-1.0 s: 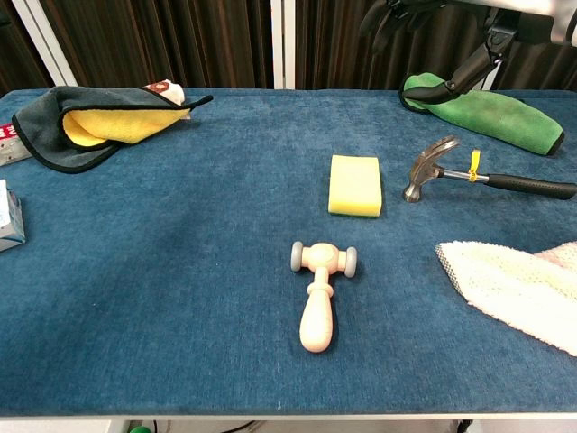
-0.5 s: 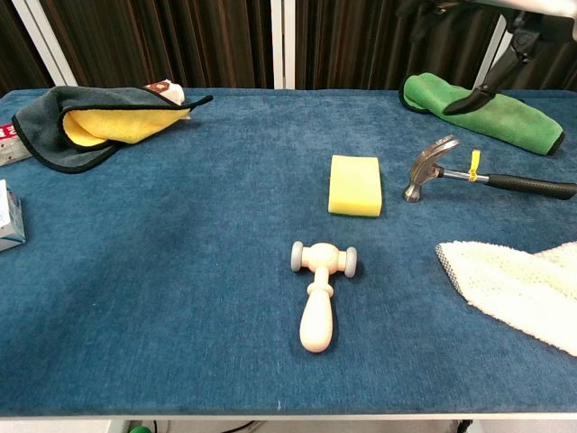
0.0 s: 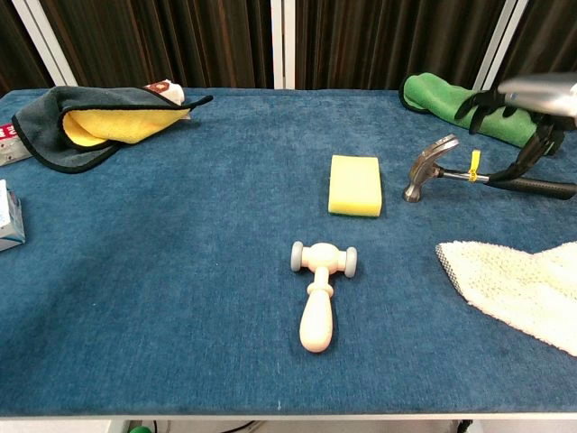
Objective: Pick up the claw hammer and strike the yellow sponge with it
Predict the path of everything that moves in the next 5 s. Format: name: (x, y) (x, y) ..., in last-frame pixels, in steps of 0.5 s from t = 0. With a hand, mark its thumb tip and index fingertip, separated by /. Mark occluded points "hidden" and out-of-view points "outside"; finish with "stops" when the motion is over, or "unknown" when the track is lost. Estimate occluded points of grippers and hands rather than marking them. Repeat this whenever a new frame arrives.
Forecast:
steel claw hammer: (481, 177) (481, 177) (482, 178) (484, 167) (484, 153) (481, 144) (462, 128) (428, 131) (415, 136) (409, 148) (410, 133)
five-fingered robot hand: (485, 179)/(472, 132) (463, 191)/(450, 180) (456, 183)/(449, 188) (461, 176)/(452, 186) (464, 163)/(454, 176) (463, 150)/(452, 162) (443, 135)/(431, 150) (409, 139)/(398, 152) (397, 144)/(387, 156) (392, 156)/(382, 168) (393, 141)/(383, 154)

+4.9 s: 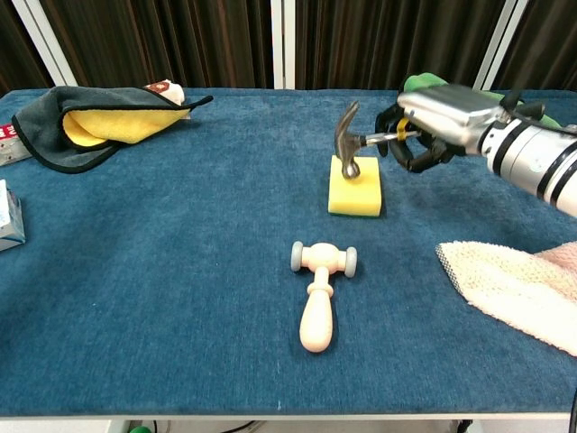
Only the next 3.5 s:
steel claw hammer: (410, 134) (409, 128) (409, 124) (425, 96) (411, 92) (408, 131) (436, 118) (465, 129)
five-fingered robot hand: (393, 143)/(383, 155) (391, 136)/(381, 149) (391, 132)/(381, 145) (404, 102)/(389, 114) (391, 99)/(377, 110) (390, 138)/(378, 150) (418, 124)/(405, 134) (443, 137)/(431, 141)

